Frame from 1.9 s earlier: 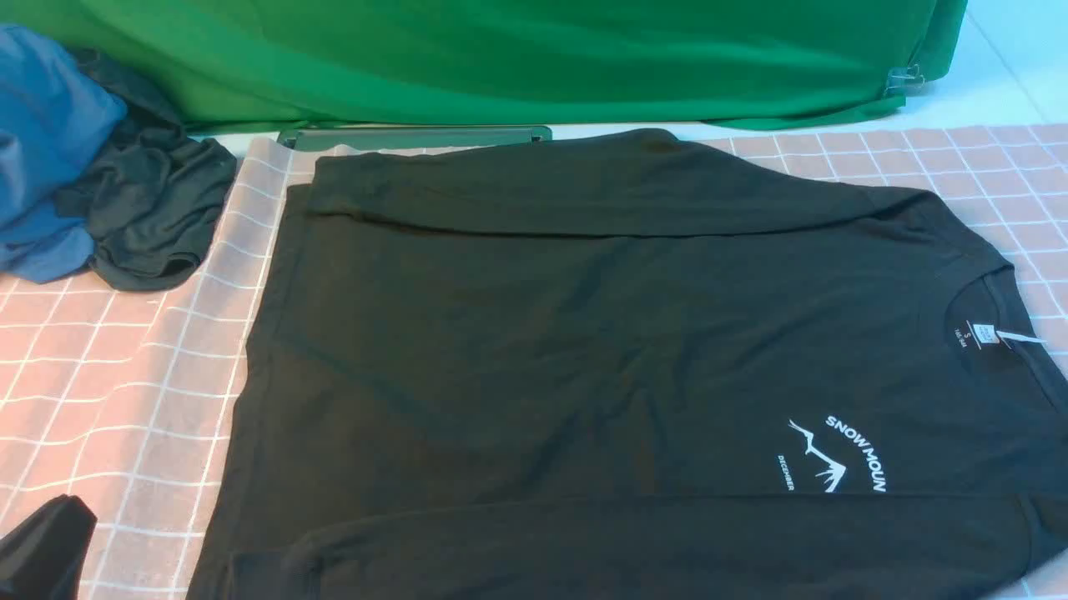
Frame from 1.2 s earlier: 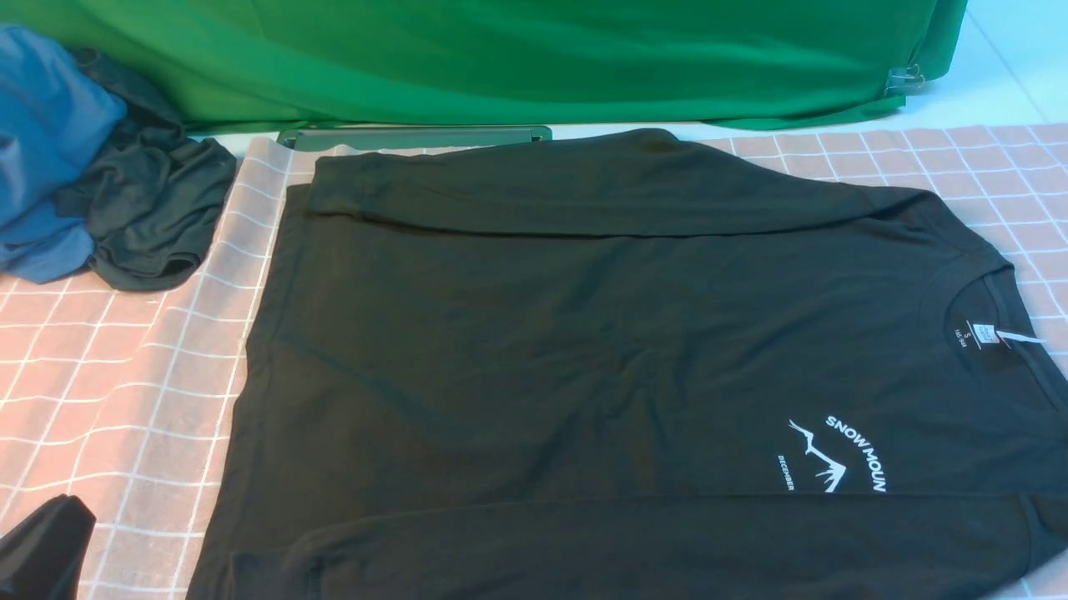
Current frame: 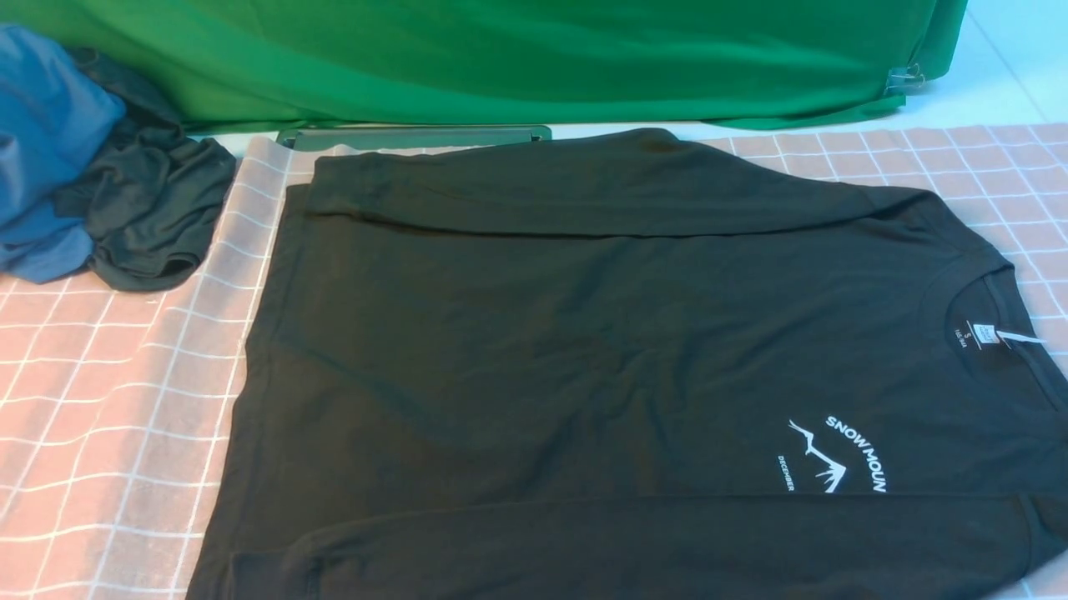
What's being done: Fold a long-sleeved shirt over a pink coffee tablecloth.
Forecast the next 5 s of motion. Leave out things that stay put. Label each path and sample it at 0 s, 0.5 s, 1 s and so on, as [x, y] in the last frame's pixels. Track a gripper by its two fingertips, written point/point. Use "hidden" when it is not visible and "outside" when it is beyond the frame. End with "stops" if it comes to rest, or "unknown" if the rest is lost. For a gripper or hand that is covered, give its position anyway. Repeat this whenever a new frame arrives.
dark long-sleeved shirt: [621, 387] [621, 387] [621, 387] [621, 387] [621, 387] [621, 387] [617, 383] [612, 380] [606, 375] stops
robot's left gripper: outside [188, 475]/[189, 474] [239, 559]/[242, 558] [211, 578]/[282, 567] [256, 578]/[263, 578] [262, 438]/[269, 438] [269, 277]/[276, 277] [294, 236]/[300, 238] [294, 215]/[300, 216] [310, 212]/[320, 214] [260, 146]/[279, 143]
robot's right gripper: outside outside [1023, 410]/[1029, 409] [1019, 403]/[1027, 400] [1018, 398]/[1027, 395] [1016, 391]/[1029, 387] [1016, 376]/[1031, 372] stops

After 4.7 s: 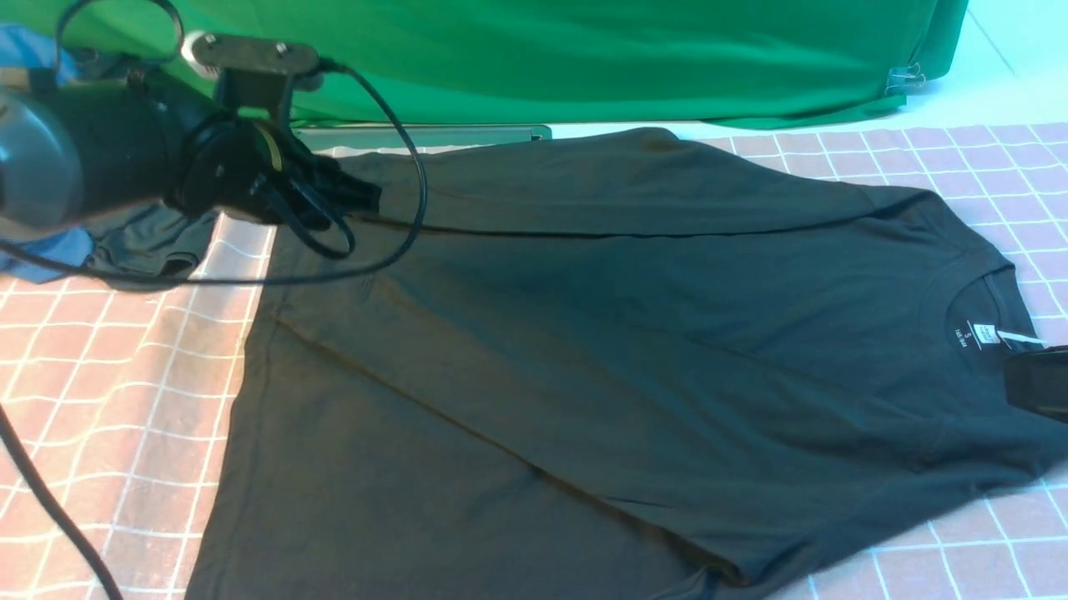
robot's left gripper: [298, 196]/[329, 201] [285, 136]/[288, 135] [306, 183]/[344, 174] [320, 198]/[336, 195] [300, 148]/[304, 148] [269, 154]/[273, 154] [264, 309]/[269, 308] [268, 374]/[273, 373] [256, 363]/[306, 348] [316, 306]/[318, 306] [315, 304]/[316, 303]
robot's right gripper: [1014, 378]/[1033, 372] [1013, 382]/[1033, 377] [1013, 387]/[1033, 383] [1013, 387]/[1033, 383] [1013, 387]/[1033, 384] outside outside outside outside [1015, 298]/[1021, 298] [753, 320]/[777, 314]

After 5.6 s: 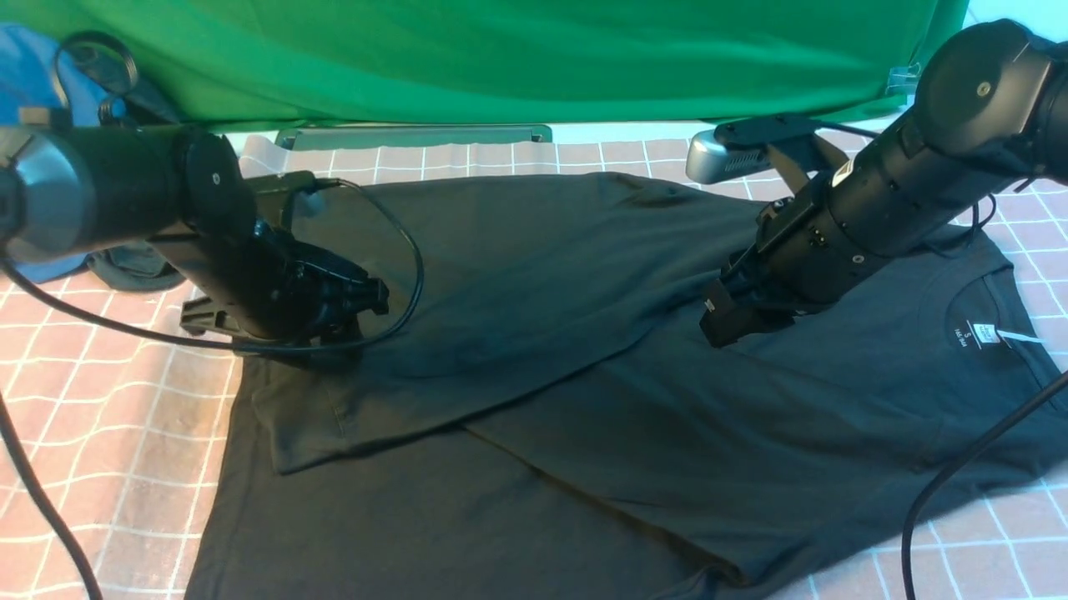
robot's left gripper: [312, 355]/[358, 351] [330, 370]/[347, 372] [300, 312]/[306, 312] [285, 279]/[304, 281] [436, 270]/[458, 274] [600, 331]/[621, 342] [593, 320]/[630, 347] [616, 313]/[617, 314] [633, 319]/[635, 320] [606, 317]/[644, 349] [620, 324]/[621, 325]
robot's right gripper: [707, 332]/[731, 323] [706, 322]/[730, 313] [705, 297]/[730, 287] [760, 271]/[787, 262] [842, 276]/[870, 269] [855, 275]/[884, 267] [860, 262]/[889, 254] stops

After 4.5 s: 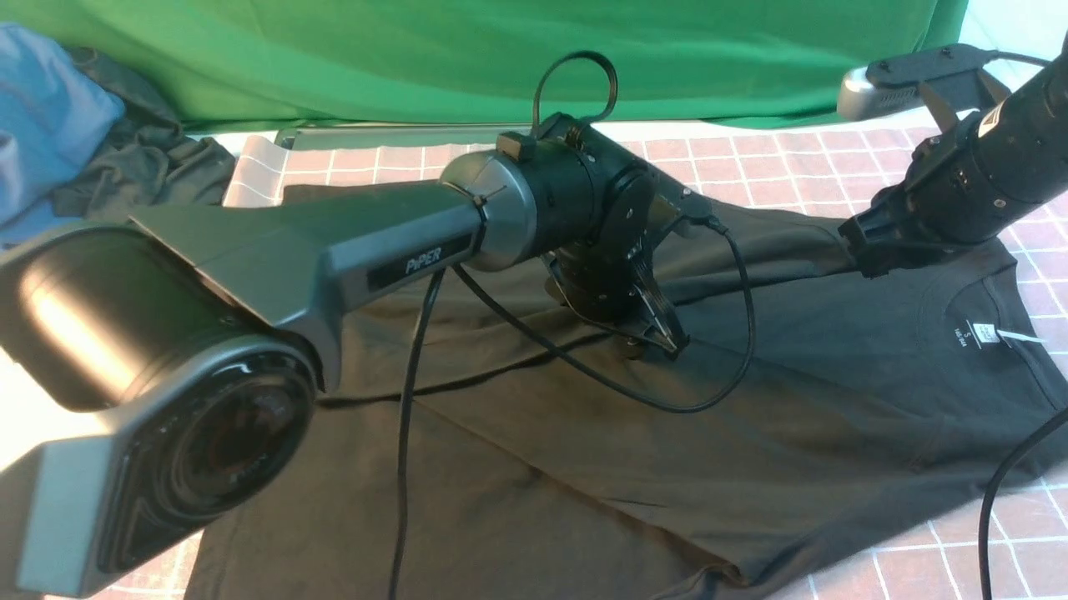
robot's left gripper: [606, 317]/[644, 349] [620, 324]/[621, 325] [629, 317]/[630, 318] [569, 320]/[571, 321] [339, 553]/[341, 553] outside outside outside outside [201, 591]/[218, 586] [201, 591]/[218, 586]
robot's right gripper: [861, 263]/[889, 255] [861, 264]/[890, 256] [861, 264]/[890, 256] [947, 266]/[956, 264] [1003, 286]/[1007, 285] [998, 361]/[1002, 360] [918, 395]/[926, 389] [862, 444]/[917, 404] [854, 516]/[906, 476] [883, 514]/[888, 510] [911, 498]/[916, 495]

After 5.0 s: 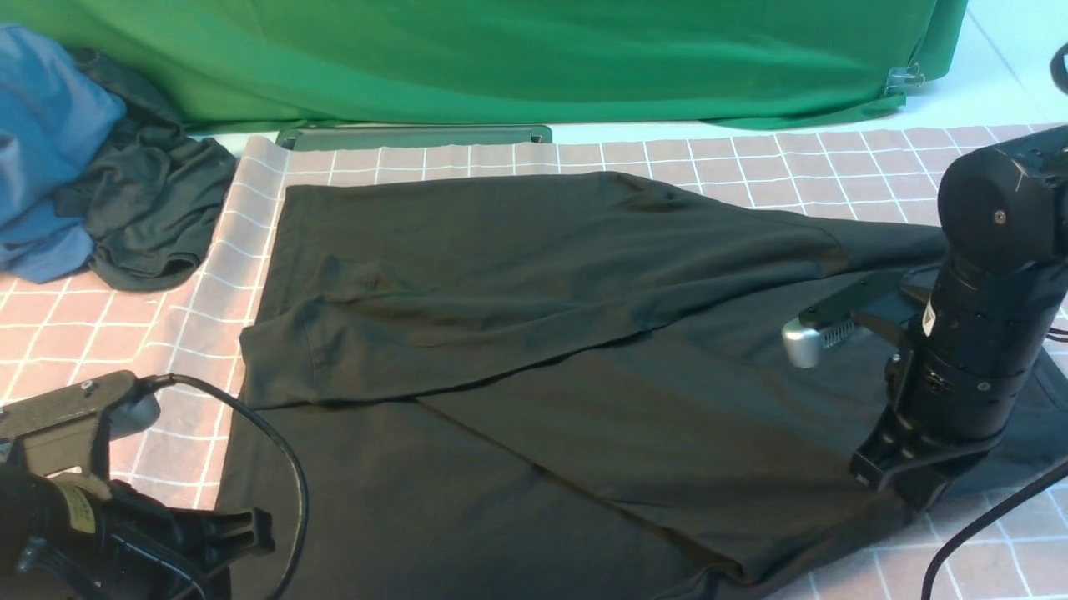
dark long-sleeved shirt: [606, 390] [628, 407] [637, 413] stops
robot's left gripper: [201, 591]/[218, 586] [201, 592]/[218, 587] outside outside outside outside outside outside outside outside outside
robot's right gripper: [911, 498]/[916, 495] [978, 578]/[983, 575] outside/[1030, 573] [791, 556]/[795, 553] outside outside outside outside outside [815, 592]/[819, 587] [910, 542]/[914, 537]

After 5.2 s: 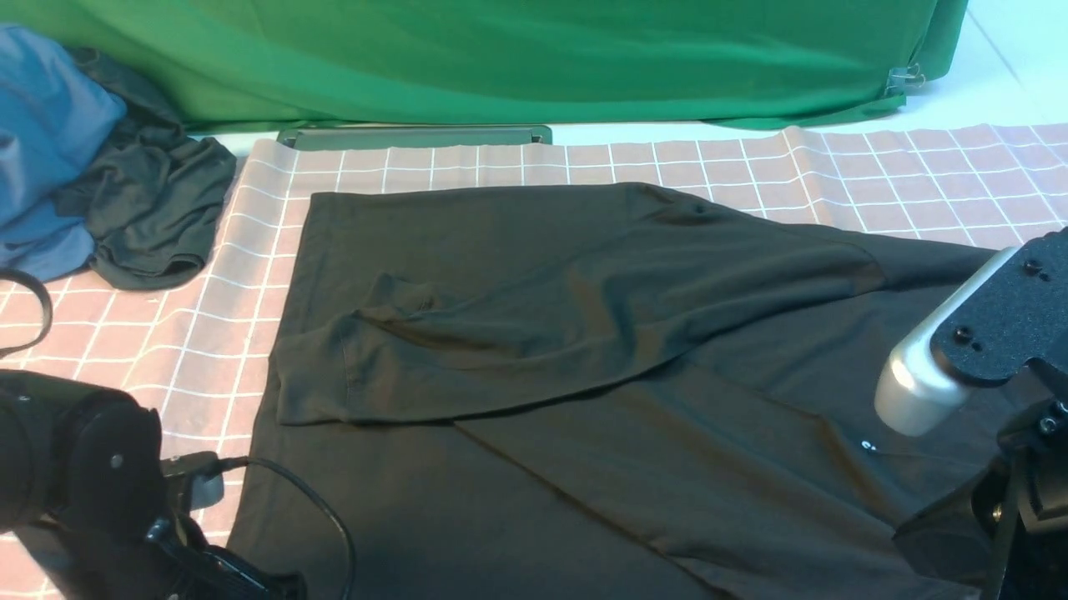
dark long-sleeved shirt: [637, 413] [619, 424] [604, 432] [604, 431] [604, 429] [600, 403] [592, 362] [592, 353] [592, 350] [592, 344] [584, 301]
robot's left gripper: outside outside outside outside outside [128, 552]/[134, 550] [161, 337]/[166, 334] [219, 312]/[222, 310] [219, 307]/[223, 305] [228, 303]/[232, 301] [214, 199]/[217, 197]
robot's right gripper: [913, 545]/[917, 540] [963, 544]/[968, 540] outside outside outside [907, 594]/[911, 588] [910, 373]/[916, 369] [824, 310]/[851, 296] [707, 346]/[734, 301] [686, 316]/[690, 308] [693, 180]/[697, 175]

